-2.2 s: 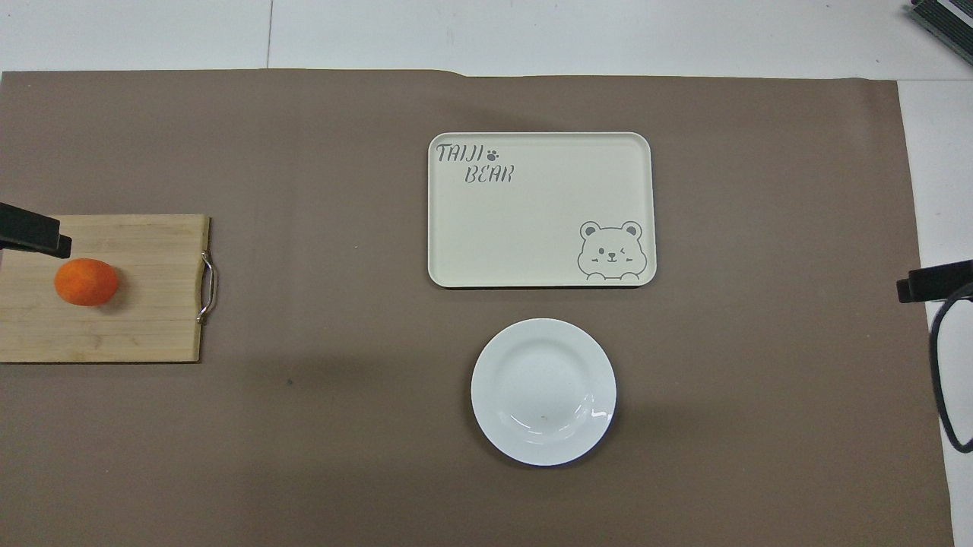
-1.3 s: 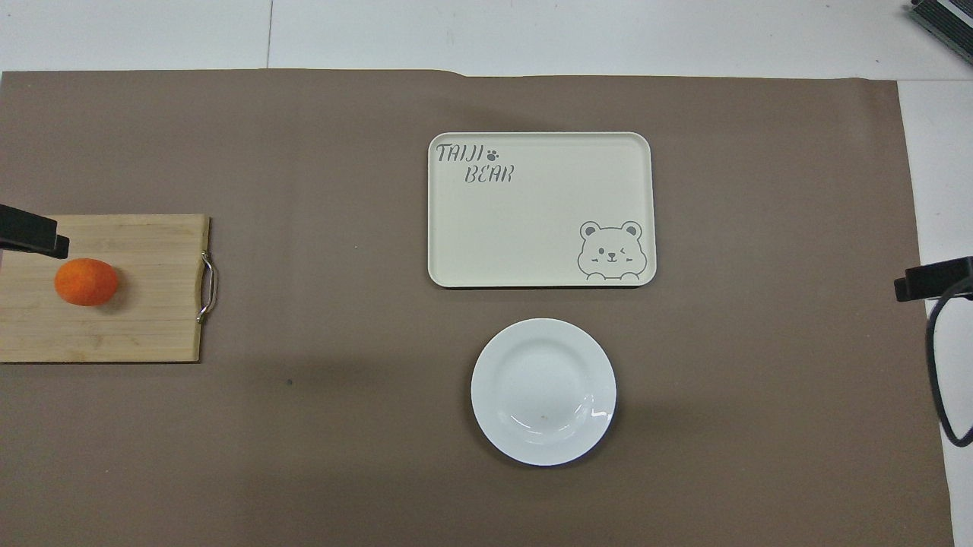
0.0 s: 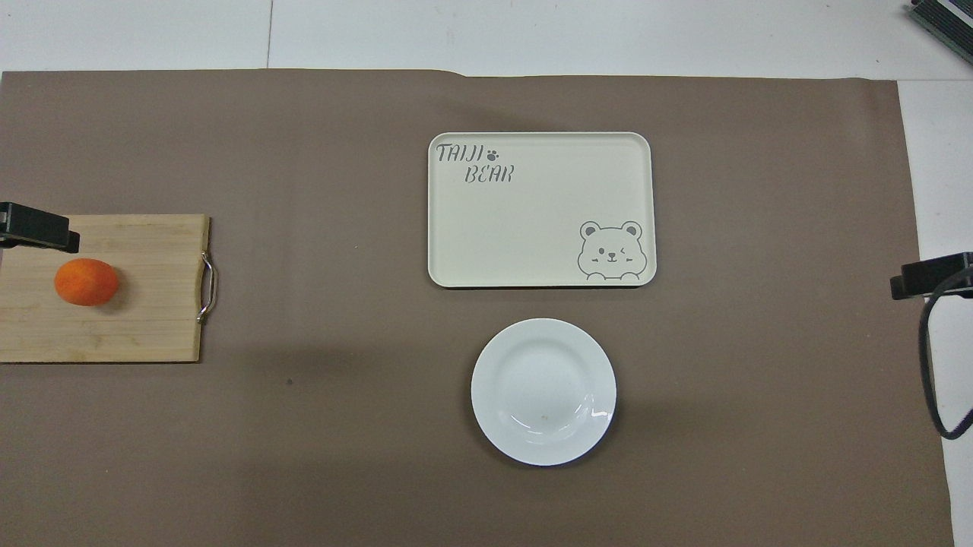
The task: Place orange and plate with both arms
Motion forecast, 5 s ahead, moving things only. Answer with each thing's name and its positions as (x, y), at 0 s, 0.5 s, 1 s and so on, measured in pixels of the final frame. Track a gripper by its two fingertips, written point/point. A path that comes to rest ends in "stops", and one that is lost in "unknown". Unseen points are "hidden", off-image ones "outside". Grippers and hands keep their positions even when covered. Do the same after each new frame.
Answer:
orange: (87, 283) (87, 283) (87, 283) (87, 283) (85, 283) (100, 282) (214, 270) (370, 305) hidden hidden hidden
robot's left gripper: (65, 243)/outside (46, 254)/outside (77, 255)/(11, 255) (104, 259)/(45, 260) (115, 277)/(59, 279) (107, 277)/(60, 279) (240, 266)/(193, 264) (400, 301)/(353, 296) (517, 362)/(470, 359) (554, 375)/(507, 374) (557, 372)/(501, 372)

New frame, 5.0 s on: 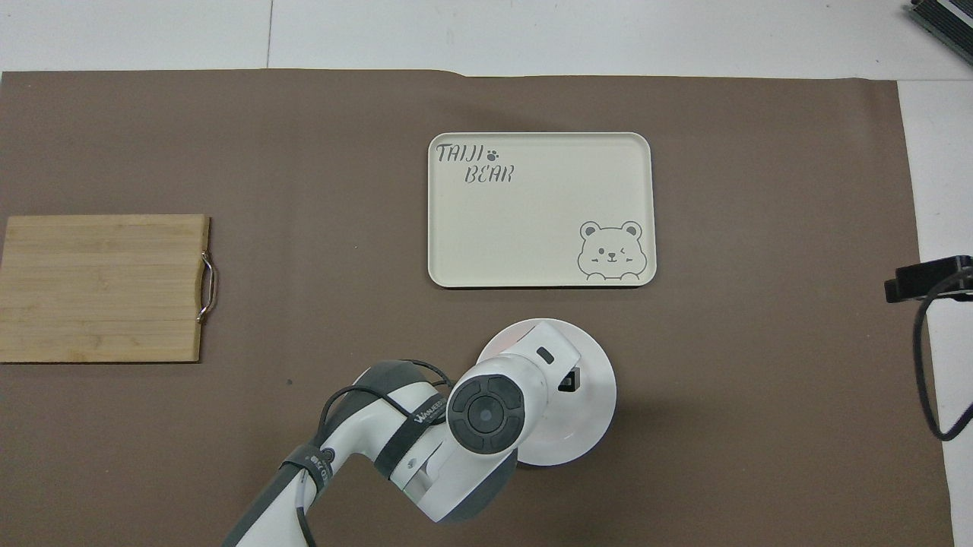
orange: hidden (517, 375) (515, 374) (514, 374) (514, 374) (514, 374) (514, 374) (507, 373) (500, 365) (492, 359) (487, 337)
white plate: (543, 391) (543, 391) (543, 391) (543, 391) (543, 391) (543, 391) (543, 391) (538, 391) (530, 388) (524, 380) (523, 353)
robot's left gripper: (557, 372)/(501, 372) (505, 360)/(447, 359) (374, 294)/(312, 295) (225, 250)/(157, 247) (69, 231)/outside (44, 222)/outside (65, 232)/outside (68, 235)/outside (63, 242)/outside (58, 248)/outside (58, 248)/outside
robot's right gripper: outside/(895, 292) (897, 277)/(824, 272) (717, 290)/(663, 286) (652, 326)/(604, 324) (628, 349)/(585, 348) (616, 373)/(579, 372) (606, 383)/(571, 379) (598, 391)/(574, 388) (585, 388)/(581, 388) (578, 373)/(575, 373) (575, 355)/(573, 355)

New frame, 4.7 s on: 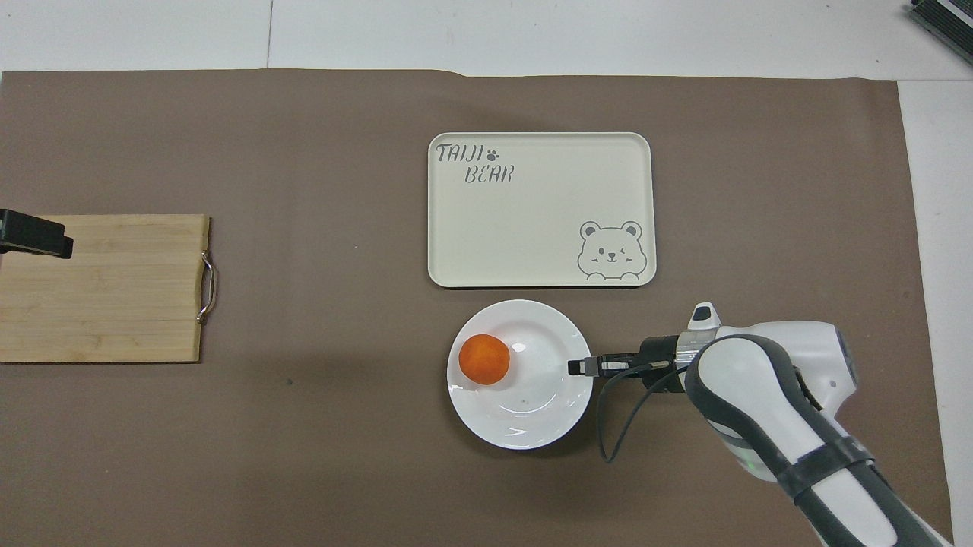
orange: (483, 359) (489, 319) (500, 260) (514, 187) (516, 178) (516, 202) stops
white plate: (520, 374) (525, 336) (535, 279) (542, 211) (545, 192) (546, 214) (544, 223) stops
robot's right gripper: (573, 368)/(570, 368) (576, 340)/(574, 340) (596, 278)/(594, 277) (603, 199)/(601, 197) (592, 201)/(590, 199) (602, 218)/(599, 217) (593, 225)/(591, 223) (618, 222)/(600, 217) (711, 190)/(664, 191) (790, 196)/(729, 195) (905, 239)/(831, 234)

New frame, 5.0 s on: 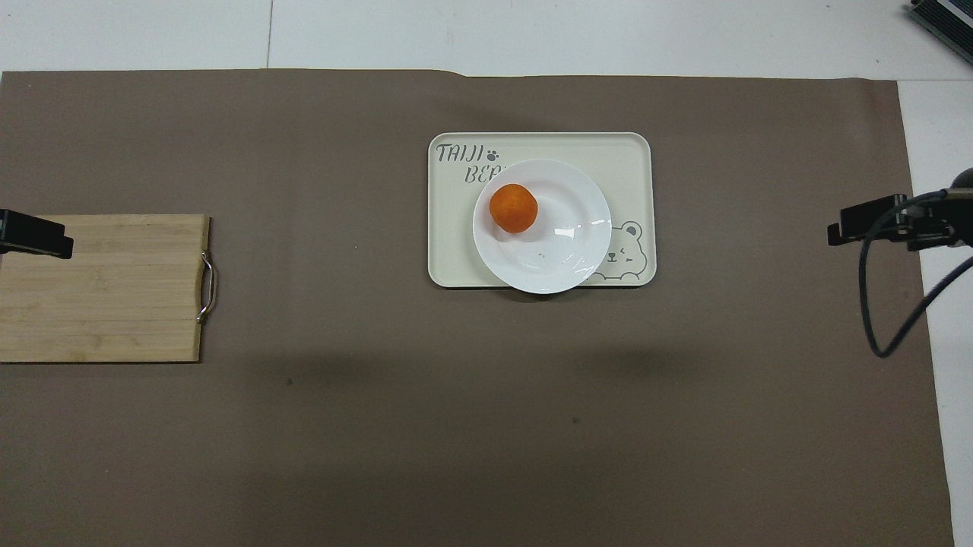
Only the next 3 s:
robot's right gripper: (908, 241)/(834, 235) outside/(895, 253) outside/(897, 274) outside/(889, 271) stops

